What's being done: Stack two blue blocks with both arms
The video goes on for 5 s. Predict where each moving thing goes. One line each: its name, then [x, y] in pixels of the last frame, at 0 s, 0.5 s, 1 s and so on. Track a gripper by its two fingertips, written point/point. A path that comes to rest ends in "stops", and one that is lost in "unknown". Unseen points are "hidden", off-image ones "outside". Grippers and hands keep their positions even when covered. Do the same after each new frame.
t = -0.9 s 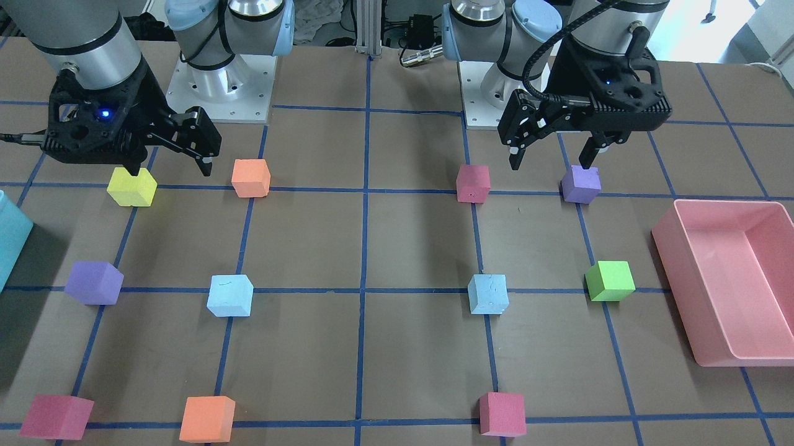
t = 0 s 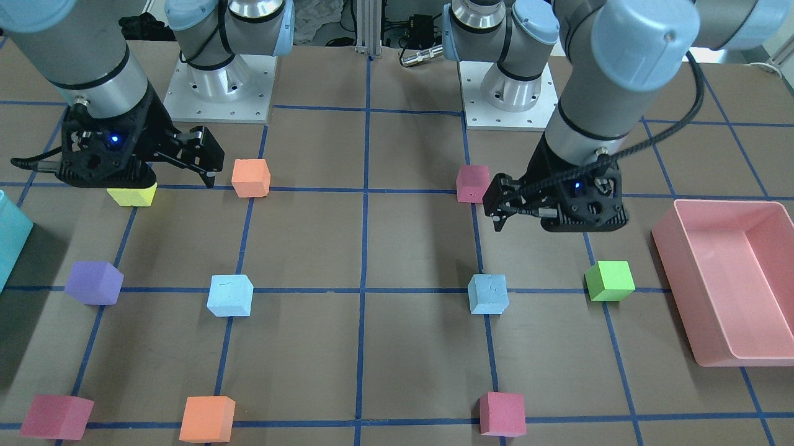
light blue block: [230, 295] [230, 295] [230, 295] [230, 295] [227, 299] [225, 304] [223, 326] [262, 353] [324, 372] [351, 377] [356, 379]
light blue block: [488, 294] [488, 294] [488, 294] [488, 294] [489, 296] [491, 299] [493, 302] [498, 303] [506, 303] [512, 311] [516, 320]
robot's left gripper: [555, 230]/[497, 231] [527, 282]/[478, 283] [516, 294]/[470, 295] [510, 297]/[465, 298] [498, 301]/[473, 301] [501, 305]/[478, 305] [504, 306]/[481, 306] [510, 305]/[486, 306] [520, 306]/[497, 306] [525, 312]/[501, 312] [531, 324]/[506, 324]
robot's right gripper: [211, 184]/[147, 183] [227, 253]/[172, 253] [240, 289]/[190, 290] [246, 294]/[198, 295] [251, 296]/[204, 297] [245, 304]/[214, 305] [235, 331]/[202, 331] [290, 378]/[257, 375] [351, 390]/[319, 387] [370, 383]/[340, 380] [373, 385]/[343, 383]

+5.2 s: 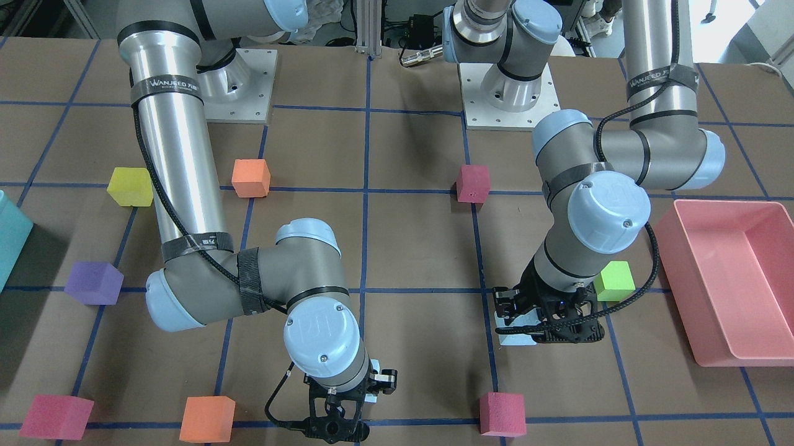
light blue block: [517, 323] [505, 326] [493, 328] [448, 343] [402, 357] [360, 371] stops
robot's left gripper: [531, 326]/[506, 326] [521, 327]/[495, 328] [509, 329]/[482, 331] [473, 338]/[446, 340] [417, 357]/[389, 360] [385, 373]/[356, 375] [372, 367]/[344, 368] [368, 377]/[341, 378] [369, 378]/[341, 379] [382, 373]/[327, 376] [419, 356]/[359, 358]
robot's right gripper: [374, 389]/[344, 386] [377, 392]/[338, 388] [371, 383]/[318, 377] [294, 343]/[235, 334] [224, 277]/[164, 268] [216, 240]/[155, 231] [214, 222]/[153, 213] [213, 212]/[152, 203] [214, 201]/[152, 192] [213, 197]/[151, 188] [212, 179]/[150, 170]

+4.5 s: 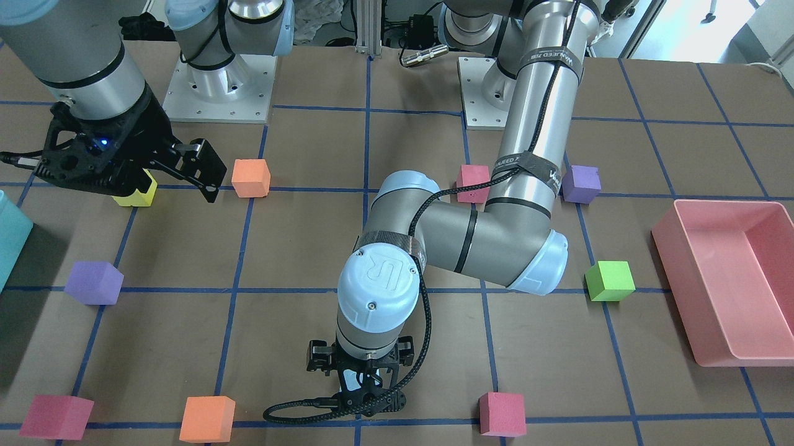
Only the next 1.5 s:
robot's left gripper: [382, 373]/[327, 376] [416, 358]/[356, 359] [546, 268]/[478, 262] [575, 181]/[508, 174]
robot's right gripper: [213, 197]/[151, 188] [212, 179]/[150, 171] [216, 166]/[155, 157] [206, 164]/[142, 157]

